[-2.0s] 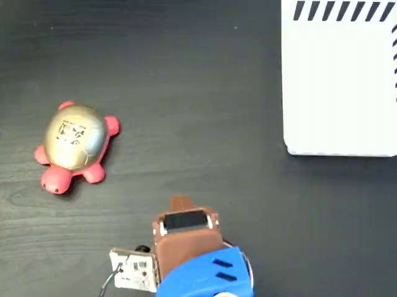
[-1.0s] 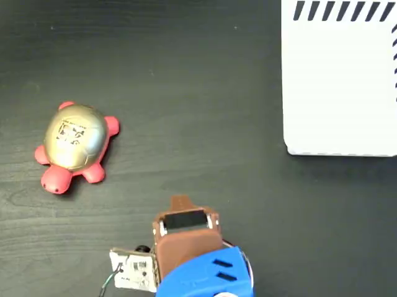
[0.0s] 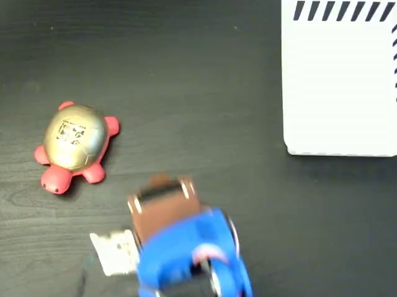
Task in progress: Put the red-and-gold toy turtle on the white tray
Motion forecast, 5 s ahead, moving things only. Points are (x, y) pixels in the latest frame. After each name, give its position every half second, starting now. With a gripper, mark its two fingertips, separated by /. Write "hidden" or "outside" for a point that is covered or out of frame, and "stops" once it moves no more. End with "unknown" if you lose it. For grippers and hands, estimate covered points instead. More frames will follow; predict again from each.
robot gripper: (160, 182)/(158, 176) (126, 146)/(127, 138) (82, 124)/(89, 113) (58, 127)/(84, 105) (53, 132)/(93, 109) (56, 137)/(102, 115) (61, 139)/(111, 119) (66, 141)/(120, 123) (67, 143)/(124, 127) (63, 145)/(118, 130) (61, 146)/(112, 134)

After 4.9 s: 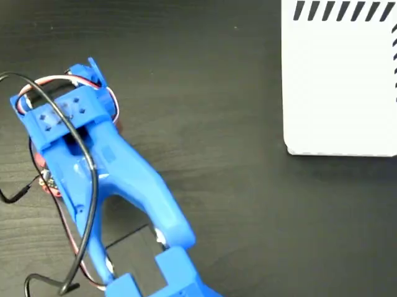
red-and-gold toy turtle: (75, 148) (72, 146) (49, 125) (102, 74) (231, 36) (351, 49) (357, 77) (361, 74) (363, 73) (371, 65) (372, 68)
robot gripper: (61, 146)/(113, 134) (58, 143)/(108, 133) (34, 121)/(83, 110) (81, 63)/(136, 60) (217, 14)/(263, 38) (351, 21)/(368, 78) (363, 52)/(359, 111) (368, 50)/(363, 108) (369, 48)/(365, 107) (376, 44)/(369, 108) (375, 43)/(367, 108)

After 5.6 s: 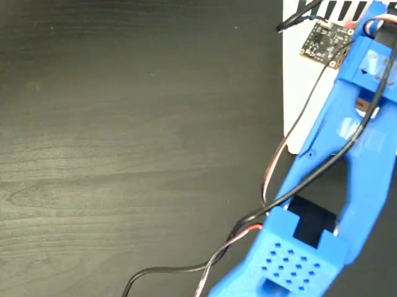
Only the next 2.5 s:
red-and-gold toy turtle: (373, 71) hidden hidden (370, 97) stops
robot gripper: (372, 43)/(365, 108) (358, 37)/(355, 82) (344, 31)/(345, 56) (250, 57)/(248, 57) (184, 147)/(182, 139) (177, 191)/(176, 185)

